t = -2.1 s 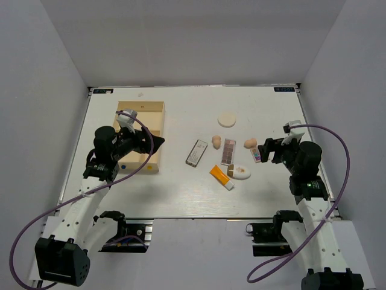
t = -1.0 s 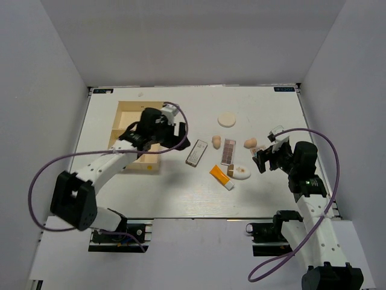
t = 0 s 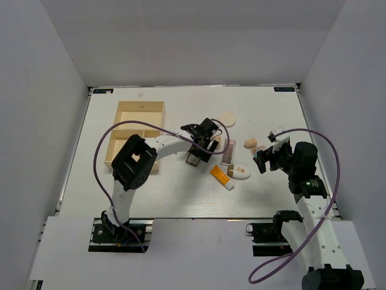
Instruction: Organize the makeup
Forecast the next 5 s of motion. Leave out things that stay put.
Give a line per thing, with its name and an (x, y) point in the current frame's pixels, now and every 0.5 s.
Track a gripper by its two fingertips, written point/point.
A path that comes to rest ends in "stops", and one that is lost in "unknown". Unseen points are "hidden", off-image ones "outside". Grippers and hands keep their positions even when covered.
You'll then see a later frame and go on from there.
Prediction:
white rectangular makeup case: (197, 153) (196, 153) (194, 150) (170, 109) (152, 109) (150, 120) hidden (150, 121) stops
robot's left gripper: (187, 149)/(203, 158) (193, 152)/(203, 158) (187, 150)/(198, 156) (161, 104)/(174, 105) (145, 108)/(156, 109) (140, 110)/(156, 111) (157, 113)/(160, 113) (166, 132)/(177, 131) (169, 130)/(179, 130) (170, 132)/(179, 132) (170, 133)/(180, 133)
robot's right gripper: (254, 157)/(271, 147) (254, 157)/(271, 147) (254, 157)/(271, 147) (253, 157)/(270, 146) (252, 157)/(268, 146) (251, 157)/(267, 146) (250, 155)/(262, 147) (251, 151)/(267, 144) (254, 157)/(270, 151) (253, 156)/(268, 150) (251, 156)/(264, 151)

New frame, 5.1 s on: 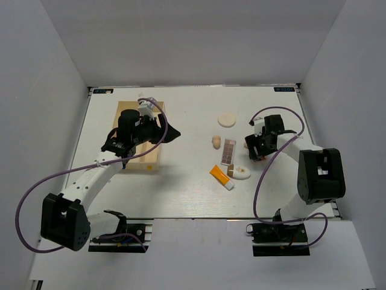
small multicolored eyeshadow palette: (259, 154) (223, 143) (172, 126) (154, 117) (150, 110) (153, 116) (155, 120) (155, 121) hidden (155, 121) (155, 121)
robot's left gripper: (170, 133)/(180, 133) (159, 123)/(170, 125) (136, 122)/(149, 126) (131, 122)/(145, 125) (135, 123)/(148, 126) (137, 123)/(151, 126) (142, 125)/(155, 128) (165, 128)/(171, 130) (202, 153)/(215, 158) (216, 153)/(232, 160) (222, 150)/(238, 157)
robot's right gripper: (251, 157)/(264, 152) (222, 139)/(232, 129) (169, 129)/(176, 119) (146, 116)/(152, 104) (146, 116)/(153, 105) (146, 116)/(154, 104) (142, 117)/(150, 103) (212, 112)/(213, 111) (240, 139)/(251, 134) (255, 130)/(271, 126) (259, 128)/(275, 125)

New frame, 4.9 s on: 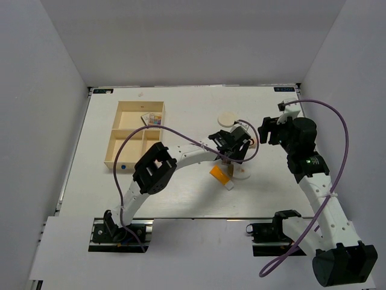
long pink eyeshadow palette: (228, 152) (228, 152) (225, 153) (198, 140) (160, 122) (154, 118) hidden (131, 120) stops
robot's left gripper: (222, 151)/(238, 157) (220, 149)/(236, 156) (221, 151)/(231, 156) (196, 118)/(208, 121) (148, 111)/(160, 111) (143, 114)/(154, 114) (141, 110)/(158, 109) (183, 110)/(187, 111) (200, 138)/(215, 140) (208, 138)/(221, 139) (211, 140)/(216, 140)
robot's right gripper: (259, 128)/(275, 125) (258, 129)/(274, 126) (258, 129)/(274, 126) (258, 129)/(273, 126) (256, 130)/(271, 126) (254, 131)/(270, 127) (252, 132)/(267, 128) (254, 135)/(255, 134) (254, 135)/(259, 133) stops

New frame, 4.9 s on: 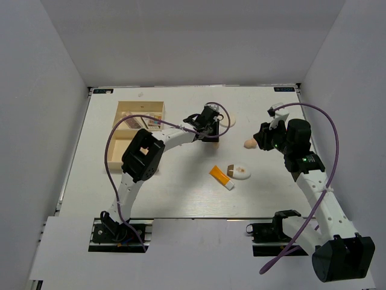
beige gourd-shaped makeup sponge: (216, 142) hidden hidden (129, 149) (121, 149) (121, 156) stops
beige teardrop makeup sponge: (250, 143) (250, 143) (250, 143) (250, 143) (250, 143) (250, 143) (250, 143) (251, 143) (250, 144) (218, 132) (166, 134)
robot's left gripper: (212, 139)/(218, 139) (178, 116)/(183, 115) (130, 126)/(134, 125) (120, 141)/(132, 137) (125, 132)/(141, 126) (147, 136)/(160, 134) (149, 132)/(161, 131) (151, 134)/(163, 133) (152, 135)/(164, 134) (150, 133)/(162, 132) (128, 128)/(142, 128)
robot's right gripper: (254, 135)/(259, 133) (254, 135)/(259, 133) (254, 135)/(259, 133) (252, 135)/(259, 133) (247, 138)/(259, 133) (242, 135)/(256, 128) (245, 140)/(257, 135) (248, 144)/(254, 141) (250, 142)/(250, 142) (219, 130)/(219, 130) (163, 134)/(163, 134)

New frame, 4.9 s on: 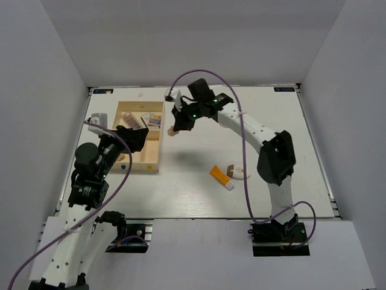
beige teardrop makeup sponge: (173, 130) (142, 145) hidden hidden hidden hidden hidden hidden hidden hidden hidden
round cream powder puff: (227, 120) (227, 120) (227, 120) (227, 120) (227, 120) (227, 120) (229, 121) (230, 125) stops
robot's left gripper: (133, 128)/(147, 128) (123, 130)/(138, 129) (123, 130)/(138, 129) (122, 129)/(138, 129) (124, 130)/(139, 130) stops
robot's right gripper: (174, 129)/(174, 129) (140, 143)/(140, 143) (132, 146)/(134, 139) (134, 129)/(139, 118) (222, 93)/(226, 92) (223, 109)/(233, 105) (228, 112)/(237, 110) (230, 116)/(239, 114) (231, 114)/(241, 113) (232, 117)/(241, 116) (233, 125)/(239, 123)

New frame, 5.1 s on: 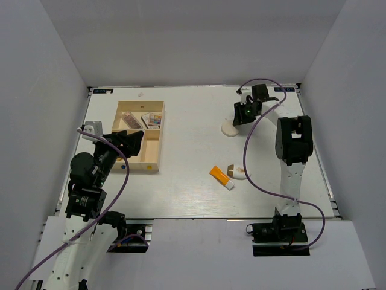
round cream powder puff: (230, 128) (226, 135) (187, 136) (144, 141) (131, 144) (131, 149) (131, 150) hidden (131, 150) stops
robot's left gripper: (127, 130)/(142, 131) (127, 131)/(142, 131) (127, 132)/(142, 134) (129, 132)/(144, 140) (130, 132)/(145, 141) (129, 131)/(144, 140) (140, 132)/(146, 135) (166, 139)/(173, 139) (197, 168)/(211, 167) (205, 178)/(221, 173) (213, 177)/(227, 170)
robot's right gripper: (233, 125)/(238, 124) (230, 129)/(230, 129) (188, 130)/(188, 130) (145, 133)/(145, 133) (130, 134)/(130, 134) (128, 138)/(132, 130) (169, 117)/(169, 117) (231, 135)/(238, 131) (249, 131)/(256, 129) (253, 130)/(260, 129) (255, 130)/(261, 128)

